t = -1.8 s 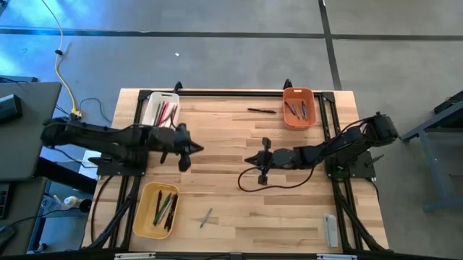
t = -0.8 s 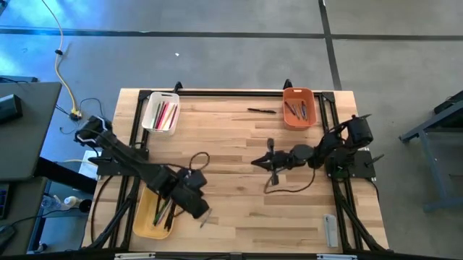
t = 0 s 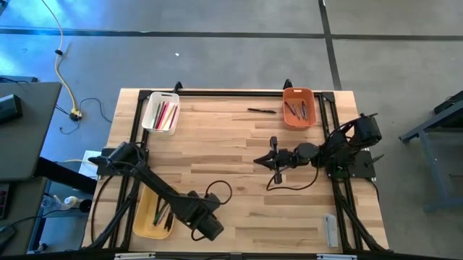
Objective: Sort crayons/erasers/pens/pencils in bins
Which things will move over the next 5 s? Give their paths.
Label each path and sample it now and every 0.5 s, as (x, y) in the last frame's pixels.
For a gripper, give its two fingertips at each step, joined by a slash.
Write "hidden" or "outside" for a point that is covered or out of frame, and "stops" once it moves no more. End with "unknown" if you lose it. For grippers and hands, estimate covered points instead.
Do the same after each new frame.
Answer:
gray crayon: hidden hidden hidden hidden (215, 188) (224, 177) (227, 165) (228, 160) (229, 159) (234, 155) (239, 152)
robot's left gripper: (206, 212)/(210, 217) (206, 211)/(210, 216) (207, 211)/(208, 213) (214, 203)/(214, 203) (215, 189)/(215, 190) (227, 179)/(227, 179) (229, 163)/(229, 163) (229, 160)/(229, 160) (231, 158)/(231, 158) (232, 157)/(231, 159) (229, 155)/(227, 160)
robot's right gripper: (253, 162)/(253, 162) (253, 162)/(253, 162) (253, 162)/(253, 162) (253, 162)/(253, 162) (253, 162)/(253, 162) (252, 159)/(252, 159) (235, 161)/(235, 157) (230, 161)/(230, 153) (229, 159)/(229, 154) (228, 156)/(228, 156) (233, 153)/(233, 152)

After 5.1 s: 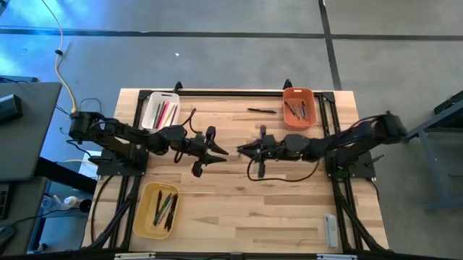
gray crayon: (239, 151) hidden (298, 112) stops
black pen: (262, 110) (262, 110) (262, 110) (262, 110) (262, 110) (262, 110) (262, 110) (262, 112) (261, 113) (251, 116) (232, 128)
robot's left gripper: (228, 155)/(227, 160) (223, 163)/(223, 164) (218, 164)/(218, 164) (218, 163)/(218, 163) (218, 163)/(218, 163) (218, 164)/(218, 164) (218, 165)/(218, 165) (218, 165)/(218, 165) (218, 164)/(218, 164) (211, 156)/(211, 156) (208, 152)/(208, 152)
robot's right gripper: (237, 150)/(237, 149) (273, 116)/(274, 115) (295, 104)/(296, 103) (297, 107)/(298, 107) (278, 95)/(283, 91) (265, 115)/(267, 110) (262, 114)/(263, 109) (262, 116)/(263, 113) (262, 118)/(262, 117) (253, 117)/(254, 116) (233, 130)/(233, 129)

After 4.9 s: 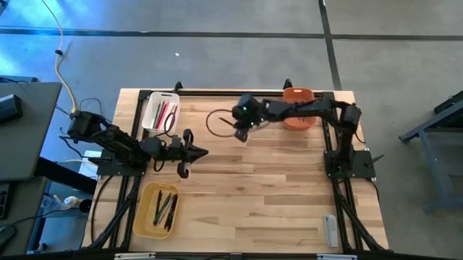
black pen: (231, 125) (235, 141) (238, 156) (239, 163) (239, 164) (236, 164) hidden hidden hidden hidden (152, 211)
robot's left gripper: (208, 152)/(208, 152) (212, 155)/(212, 155) (231, 158)/(231, 162) (238, 157)/(237, 164) (242, 159)/(241, 163) (242, 160)/(241, 161) (224, 177)/(224, 177) (180, 195)/(180, 195) (166, 197)/(166, 198) (165, 198)/(168, 202) (176, 183)/(176, 185)
robot's right gripper: (235, 126)/(235, 125) (236, 147)/(237, 146) (238, 164)/(238, 163) (239, 167)/(239, 165) (239, 168)/(239, 166) (240, 171)/(240, 163) (253, 169)/(254, 163) (257, 166)/(257, 165) stops

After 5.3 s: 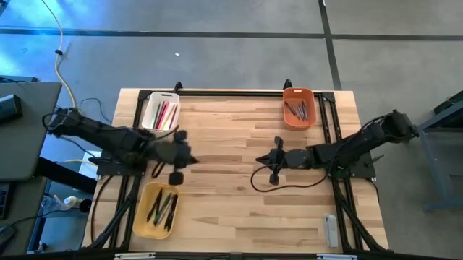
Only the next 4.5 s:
robot's left gripper: (196, 163)/(196, 163) (215, 146)/(215, 146) (200, 135)/(200, 135) (188, 130)/(188, 130) (179, 129)/(179, 129) stops
robot's right gripper: (256, 160)/(256, 160) (254, 135)/(254, 135) (275, 122)/(275, 122) (299, 120)/(299, 120) stops

